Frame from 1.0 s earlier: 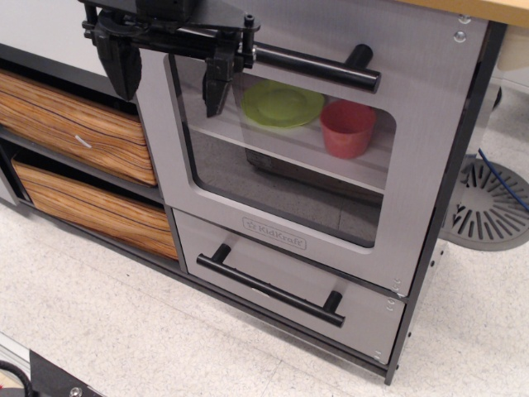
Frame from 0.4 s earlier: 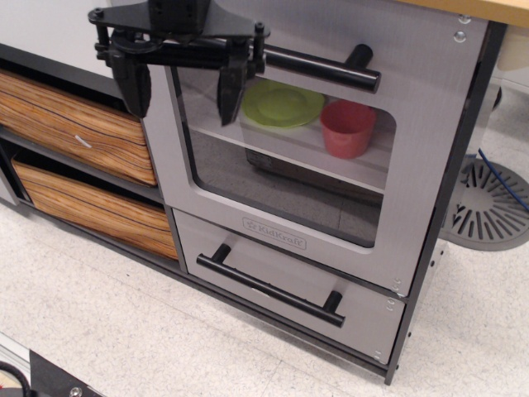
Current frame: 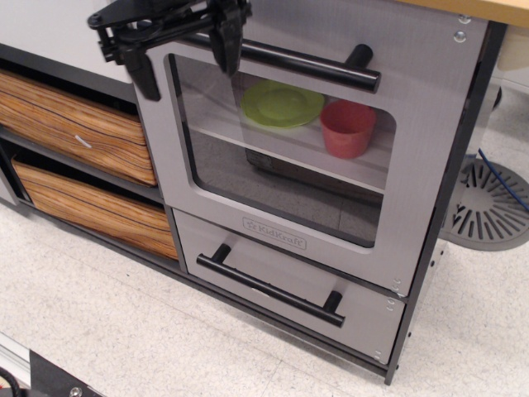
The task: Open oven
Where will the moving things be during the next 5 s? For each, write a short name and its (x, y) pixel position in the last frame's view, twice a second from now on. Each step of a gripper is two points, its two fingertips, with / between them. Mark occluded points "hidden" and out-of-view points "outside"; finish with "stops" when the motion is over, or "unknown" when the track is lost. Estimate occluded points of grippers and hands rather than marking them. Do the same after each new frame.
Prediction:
gray toy oven door with window and black handle: (293, 130) (293, 130) (293, 130) (287, 133) (272, 138) (258, 147) (247, 160) (239, 178) (234, 203) (240, 232) (241, 235)
black robot gripper: (155, 100)/(231, 76) (167, 93)/(227, 60) (179, 86)/(223, 45) (177, 97)/(225, 55) (157, 108)/(221, 68) (135, 103)/(212, 67) outside (150, 112)/(238, 96) (177, 144)/(269, 118) (194, 153)/(291, 124) (192, 149)/(289, 121)

